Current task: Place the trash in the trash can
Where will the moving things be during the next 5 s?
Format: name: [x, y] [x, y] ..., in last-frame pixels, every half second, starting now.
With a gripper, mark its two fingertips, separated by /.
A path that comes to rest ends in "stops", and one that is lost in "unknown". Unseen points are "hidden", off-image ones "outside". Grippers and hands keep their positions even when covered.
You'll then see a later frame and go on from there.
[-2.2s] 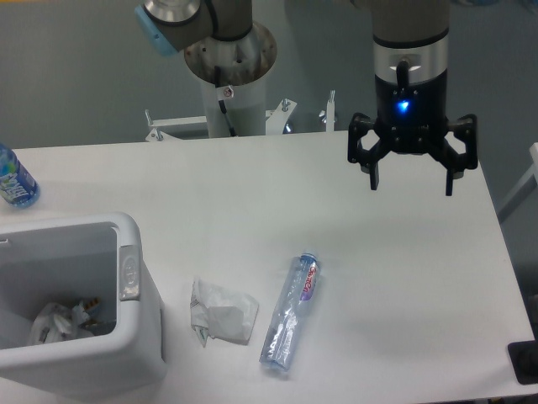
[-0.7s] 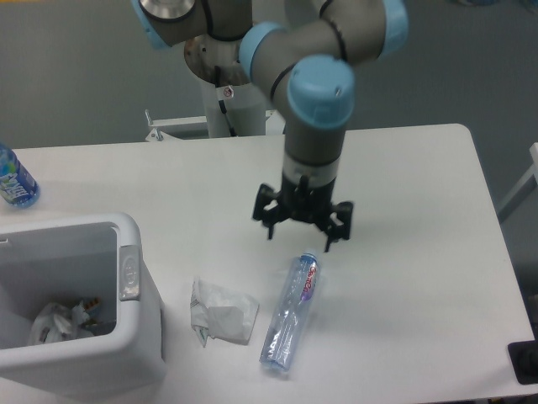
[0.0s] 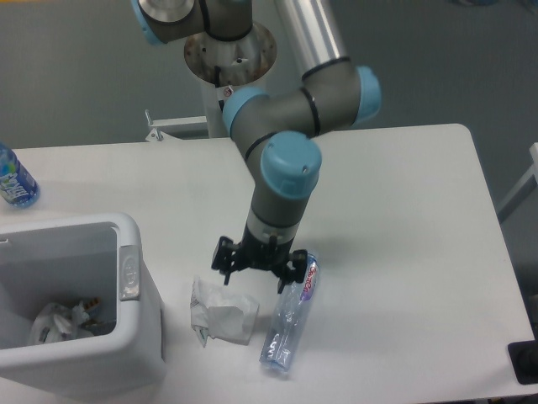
crumpled white wrapper: [223, 313] [223, 313] [223, 315] [223, 316] [228, 310] [242, 293] [244, 285] [179, 272] [90, 279] [85, 318] [87, 317]
gripper: [278, 289]/[229, 281] [257, 304]/[210, 297] [249, 315]/[207, 311] [231, 314]/[223, 313] [222, 297]/[219, 296] [235, 275]/[231, 274] [259, 265]/[254, 264] [186, 243]/[180, 241] [73, 242]/[68, 240] [79, 260]/[13, 229] [194, 275]/[124, 257]

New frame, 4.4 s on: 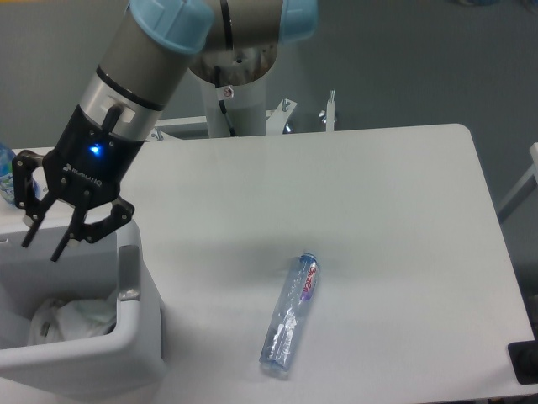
gripper: [60, 257]/[23, 240] [151, 272]/[80, 246] [299, 286]/[232, 283] [359, 311]/[294, 311] [353, 342]/[295, 332] [323, 354]/[271, 344] [299, 351]/[251, 339] [299, 352]/[252, 342] [301, 351]/[256, 341] [297, 351]/[263, 343] [297, 350]/[267, 344]

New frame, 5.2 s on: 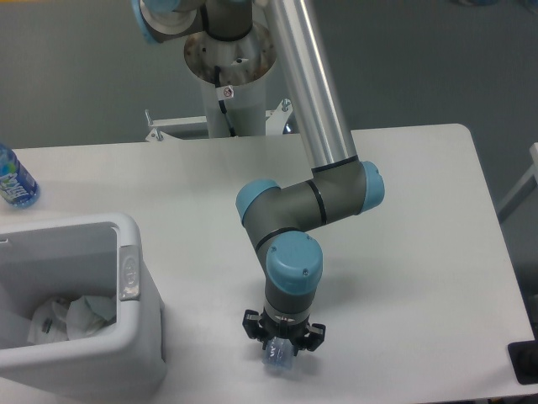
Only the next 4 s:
clear plastic bottle: [288, 314] [298, 322] [303, 327] [269, 323] [141, 313] [63, 316] [61, 321] [74, 323] [76, 325]
gripper: [296, 350]/[268, 344] [303, 355]/[273, 349] [333, 368]/[292, 367] [315, 359]/[265, 361] [167, 348]/[109, 343] [56, 355]/outside [64, 357]/outside [197, 349]/[112, 343] [394, 293]/[311, 302]

